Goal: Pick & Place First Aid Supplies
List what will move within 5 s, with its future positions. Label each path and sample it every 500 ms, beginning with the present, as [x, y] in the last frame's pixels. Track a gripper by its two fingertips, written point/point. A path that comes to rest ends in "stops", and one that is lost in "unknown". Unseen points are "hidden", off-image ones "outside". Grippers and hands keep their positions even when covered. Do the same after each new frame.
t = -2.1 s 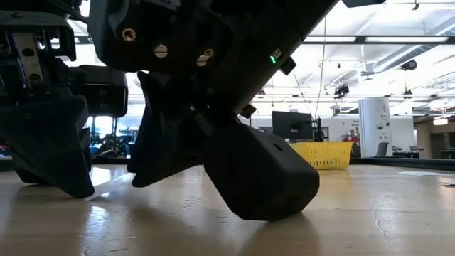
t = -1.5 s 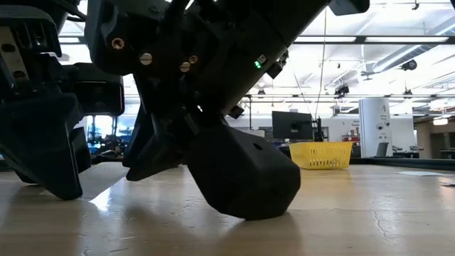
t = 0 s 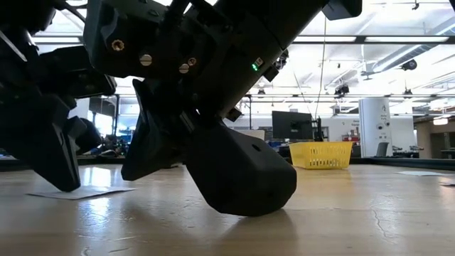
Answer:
large white gauze packet: [82, 192] [82, 192] [89, 193] [96, 194] [97, 190] [96, 193] [95, 197] [95, 197] [95, 198] [95, 198] [93, 192]
robot's left gripper: [73, 187]/[73, 187] [75, 179]/[75, 179] [69, 221]/[69, 221] [64, 232]/[64, 232] [67, 235]/[67, 235] [64, 242]/[64, 242] [61, 244]/[61, 244] [65, 242]/[65, 242] [62, 242]/[62, 242] [99, 177]/[99, 177] [105, 186]/[105, 186]
robot's right gripper: [130, 176]/[130, 176] [127, 182]/[127, 182] [125, 188]/[124, 185] [138, 207]/[128, 195] [139, 206]/[131, 195] [136, 226]/[127, 215] [133, 235]/[123, 223] [124, 247]/[118, 234] [113, 214]/[113, 203] [106, 175]/[108, 166] [31, 195]/[42, 187]

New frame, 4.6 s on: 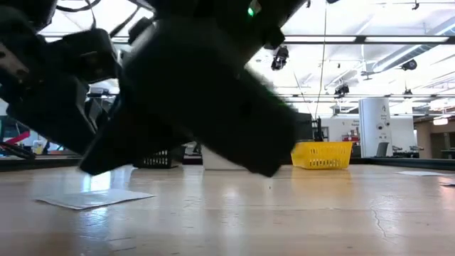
large white gauze packet: [95, 198] [93, 190] [91, 183] [97, 174] [102, 167] [92, 165] [94, 167] [88, 146] [93, 159] [98, 163] [111, 170]
robot's left gripper: [106, 162]/[106, 162] [106, 188]/[106, 188] [90, 199]/[90, 199] [71, 208]/[71, 208] [63, 195]/[63, 195] [53, 188]/[52, 188] [64, 192]/[48, 180] [73, 175]/[50, 163] [77, 176]/[59, 162] [71, 166]/[53, 147] [110, 168]/[110, 149]
robot's right gripper: [92, 170]/[94, 162] [31, 199]/[43, 191] [103, 201]/[110, 196] [125, 197]/[130, 192] [134, 193]/[140, 189] [134, 193]/[139, 188] [134, 193]/[139, 188] [133, 194]/[139, 189] [132, 194]/[137, 189] [122, 177]/[127, 173] [110, 168]/[116, 165]

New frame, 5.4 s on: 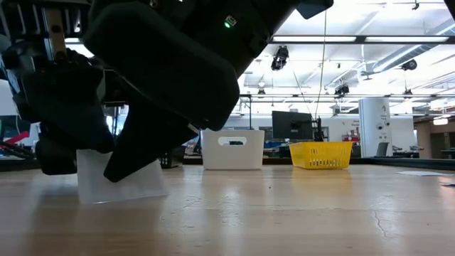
large white gauze packet: [121, 176] [114, 177] [115, 171] [150, 133] [186, 95] [213, 92] [235, 112] [233, 128] [231, 145] hidden hidden
robot's left gripper: [113, 166]/[113, 152] [109, 166]/[109, 166] [103, 170]/[103, 170] [140, 118]/[140, 118] [183, 74]/[183, 74] [208, 83]/[208, 83] [228, 108]/[228, 108] [227, 126]/[227, 126] [227, 133]/[228, 132] [228, 123]/[230, 120] [233, 101]/[234, 97]
robot's right gripper: [114, 174]/[119, 170] [116, 172]/[122, 168] [195, 137]/[198, 133] [267, 101]/[266, 95] [317, 96]/[316, 94] [338, 97]/[339, 97] [344, 103]/[345, 103] [336, 100]/[338, 100] [335, 103]/[337, 102] [340, 109]/[342, 108] [349, 116]/[351, 116]

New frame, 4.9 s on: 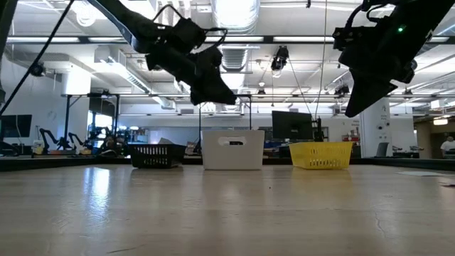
small printed wipe packet: [451, 186] [451, 186] [451, 186] [451, 184] [436, 182] [373, 180] [323, 178] [323, 177] [323, 177] [323, 177] [309, 177]
flat white packet: hidden hidden hidden hidden [446, 187] [385, 183] [336, 181] [336, 181] [336, 181] [336, 181] [350, 180]
robot's left gripper: [232, 102]/[233, 98] [235, 102]/[234, 98] [238, 92]/[236, 87] [239, 90]/[236, 84] [222, 119]/[220, 114] [222, 117]/[220, 113] [235, 111]/[233, 106] [269, 124]/[269, 121] [299, 137]/[299, 137] [306, 169]/[306, 169] [288, 182]/[288, 182]
robot's right gripper: [348, 115]/[349, 115] [383, 129]/[384, 129] outside outside outside [370, 188]/[371, 189] [321, 177]/[323, 178] [322, 160]/[323, 160] [345, 157]/[346, 158] [348, 182]/[348, 181] [365, 188]/[366, 188]

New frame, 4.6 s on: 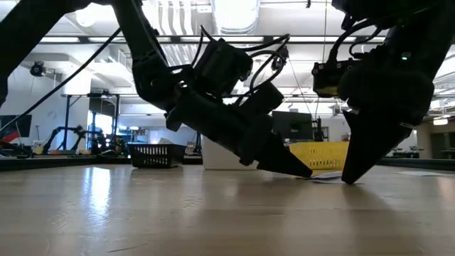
small printed wipe packet: [323, 176] [306, 177] [288, 177] [274, 178] [273, 179] [274, 180] [278, 181] [279, 180] [281, 179] [277, 171] [276, 170]
flat white packet: [336, 181] [353, 179] [371, 178] [385, 177] stops
robot's left gripper: [305, 174]/[305, 174] [282, 179]/[282, 179] [256, 190]/[256, 190] [246, 201]/[246, 201] [242, 205]/[242, 205] [242, 205]/[242, 205] [253, 198]/[253, 198] [254, 197]/[254, 197] [259, 192]/[259, 192] [266, 186]/[266, 186] [267, 184]/[267, 184]
robot's right gripper: [348, 185]/[349, 184] [374, 190]/[375, 189] [410, 180]/[412, 179] [390, 144]/[390, 144] [354, 137]/[351, 136] [338, 161]/[320, 148] [318, 185]/[301, 169] [303, 188]/[290, 173] [296, 181]/[285, 167] [280, 170]/[273, 159] [278, 168]/[276, 164]

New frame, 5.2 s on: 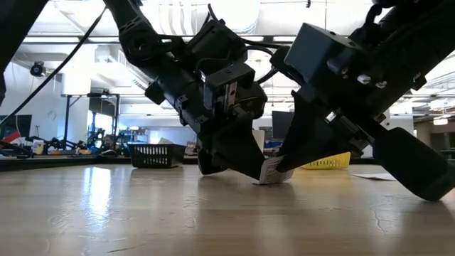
small printed wipe packet: [276, 170] [289, 157] [285, 100] [256, 93] [230, 81] [223, 74] [223, 75] [207, 97] [179, 105] [165, 122] [160, 138]
robot's left gripper: [267, 178]/[267, 178] [244, 140]/[244, 140] [216, 101]/[216, 101] [207, 87]/[207, 87] [213, 80]/[208, 76] [216, 72]/[214, 68] [215, 72]/[215, 72] [203, 98]/[203, 98] [179, 96]/[179, 96] [162, 117]/[162, 117] [159, 133]/[160, 133]
robot's right gripper: [278, 168]/[278, 168] [289, 153]/[289, 153] [285, 97]/[285, 97] [256, 92]/[256, 92] [230, 77]/[230, 77] [222, 69]/[222, 69] [222, 69]/[223, 69] [244, 73]/[248, 75] [259, 80]/[262, 82] [261, 83]/[264, 84] [267, 87]/[269, 91]

